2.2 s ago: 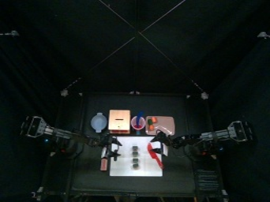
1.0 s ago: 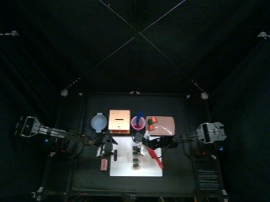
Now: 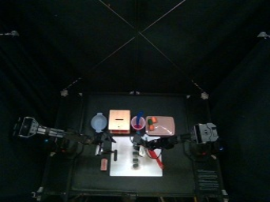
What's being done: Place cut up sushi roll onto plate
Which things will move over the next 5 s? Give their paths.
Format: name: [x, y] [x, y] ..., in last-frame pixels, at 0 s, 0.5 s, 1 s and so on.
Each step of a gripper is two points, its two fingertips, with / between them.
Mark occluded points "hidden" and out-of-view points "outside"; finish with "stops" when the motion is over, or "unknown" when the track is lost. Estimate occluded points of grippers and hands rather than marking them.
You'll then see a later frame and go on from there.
sushi roll piece: [136, 148] hidden hidden [160, 121] [160, 121] [160, 121] [160, 121] hidden hidden hidden [160, 121]
sushi roll piece: [135, 154] [135, 154] [135, 154] [135, 154] [135, 154] [135, 154] hidden hidden hidden hidden [158, 128]
robot's right gripper: [134, 150]/[135, 145] [153, 133]/[156, 129] [155, 124]/[161, 120] [152, 131]/[157, 125] [138, 157]/[140, 148] [134, 158]/[136, 149] [135, 153]/[137, 147] [154, 133]/[158, 128] [153, 131]/[158, 125] [145, 149]/[148, 141] [135, 165]/[136, 155]

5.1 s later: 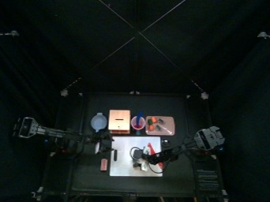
sushi roll piece: [135, 161] [135, 161] [135, 161] [137, 158] hidden [169, 123] stops
robot's right gripper: [135, 165]/[136, 156] [133, 163]/[135, 154] [133, 164]/[134, 155] [133, 161]/[135, 156] [150, 141]/[153, 137] [164, 124]/[168, 122] [163, 125]/[169, 120] [159, 134]/[164, 127] [149, 156]/[152, 148] [138, 171]/[140, 161] [135, 176]/[138, 166]

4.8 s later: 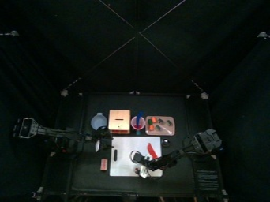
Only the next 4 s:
sushi roll piece: [137, 170] [137, 170] [138, 168] hidden hidden [165, 130] stops
robot's right gripper: [136, 175]/[139, 166] [135, 177]/[138, 168] [136, 175]/[139, 167] [148, 152]/[152, 145] [162, 132]/[168, 127] [161, 131]/[167, 126] [156, 140]/[160, 132] [146, 149]/[146, 140] [140, 148]/[140, 139]

